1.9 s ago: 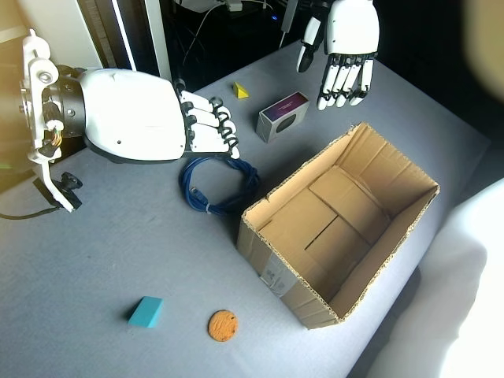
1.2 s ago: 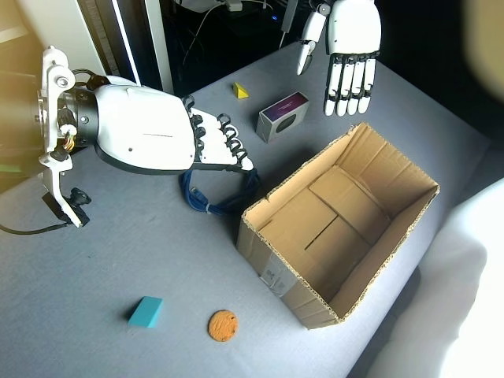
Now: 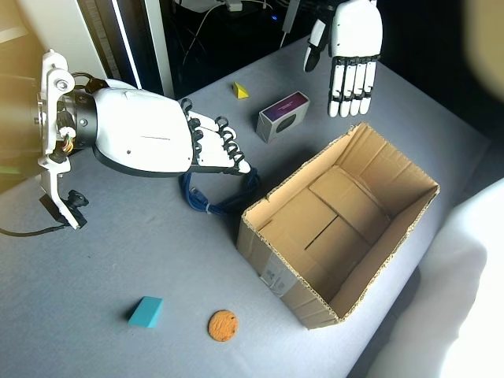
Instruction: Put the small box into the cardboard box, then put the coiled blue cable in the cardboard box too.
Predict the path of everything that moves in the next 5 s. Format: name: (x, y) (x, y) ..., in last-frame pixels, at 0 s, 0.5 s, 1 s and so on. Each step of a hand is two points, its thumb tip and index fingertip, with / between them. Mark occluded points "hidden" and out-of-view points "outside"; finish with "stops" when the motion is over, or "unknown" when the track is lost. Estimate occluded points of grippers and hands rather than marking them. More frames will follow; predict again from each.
small grey and purple box: (283, 117) (283, 117) (283, 117) (283, 117) (282, 116) (279, 115) (277, 115) (275, 115) (274, 112) (274, 106) (283, 101)
right robot hand: (307, 70)/(333, 114) (301, 73)/(321, 118) (295, 78)/(314, 122) (290, 84)/(311, 128) (281, 90)/(301, 133) (267, 93)/(283, 137) (261, 97)/(274, 140) (261, 100)/(268, 140) (265, 98)/(268, 136) (269, 93)/(271, 126) (278, 88)/(280, 120)

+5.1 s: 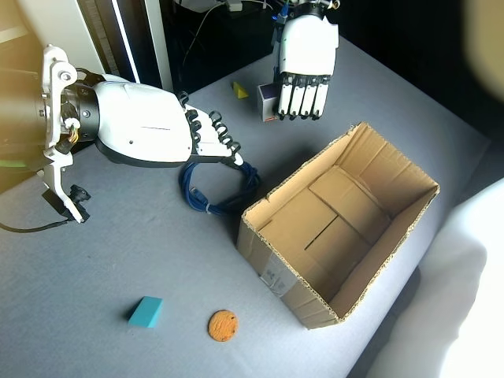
small grey and purple box: (285, 100) (301, 96) (318, 85) (329, 93) (340, 101) (351, 109) (359, 115) (368, 121) (370, 132) (371, 142) (373, 153)
right robot hand: (280, 87)/(282, 119) (293, 80)/(296, 114) (309, 67)/(313, 102) (318, 75)/(325, 109) (327, 84)/(336, 117) (337, 92)/(347, 125) (347, 97)/(356, 131) (357, 102)/(365, 136) (359, 113)/(367, 147) (360, 124)/(369, 157) (362, 135)/(371, 168)

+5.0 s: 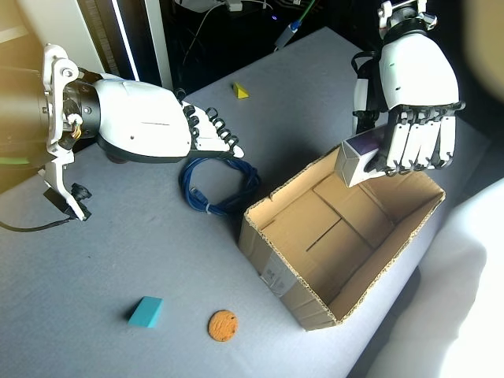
small grey and purple box: (373, 153) (371, 154) (350, 184) (325, 222) (320, 229) stops
left robot hand: (176, 112)/(231, 137) (176, 112)/(231, 137) (177, 120)/(235, 142) (178, 130)/(239, 148) (177, 147)/(238, 157) (175, 167)/(235, 165) (173, 187)/(232, 174) (179, 195)/(234, 183) (186, 200)/(237, 191) (181, 200)/(232, 197) (181, 199)/(220, 202)
right robot hand: (362, 135)/(371, 168) (362, 137)/(372, 173) (368, 133)/(388, 173) (376, 129)/(409, 171) (366, 113)/(396, 155) (351, 95)/(373, 134) (336, 77)/(351, 114) (337, 76)/(352, 112) (327, 77)/(333, 113) (322, 76)/(320, 111) (322, 77)/(323, 112)

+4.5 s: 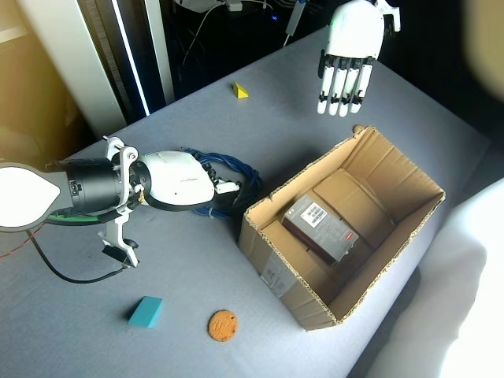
coiled blue cable: (220, 185) (217, 187) (213, 188) (214, 183) (231, 151) (249, 129) (272, 113) (309, 140) (356, 186) (358, 210) (362, 218)
left robot hand: (181, 200)/(232, 197) (181, 199)/(220, 202) (181, 198)/(208, 208) (183, 193)/(202, 206) (196, 168)/(216, 175) (211, 153)/(233, 157) (232, 144)/(254, 144) (260, 170)/(282, 172) (296, 204)/(324, 215) (306, 220)/(330, 236) (310, 224)/(333, 245)
right robot hand: (322, 76)/(320, 111) (322, 77)/(323, 112) (322, 78)/(326, 113) (322, 78)/(329, 113) (324, 79)/(333, 114) (323, 78)/(332, 113) (329, 81)/(344, 116) (324, 78)/(337, 108) (312, 73)/(314, 106) (306, 70)/(306, 102) (306, 69)/(305, 101)

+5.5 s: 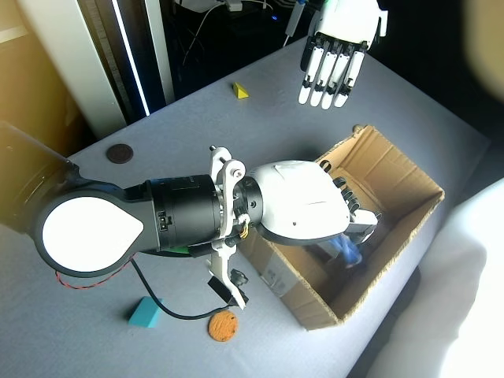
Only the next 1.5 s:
left robot hand: (306, 220)/(358, 232) (304, 211)/(365, 217) (285, 187)/(348, 184) (266, 164)/(331, 155)

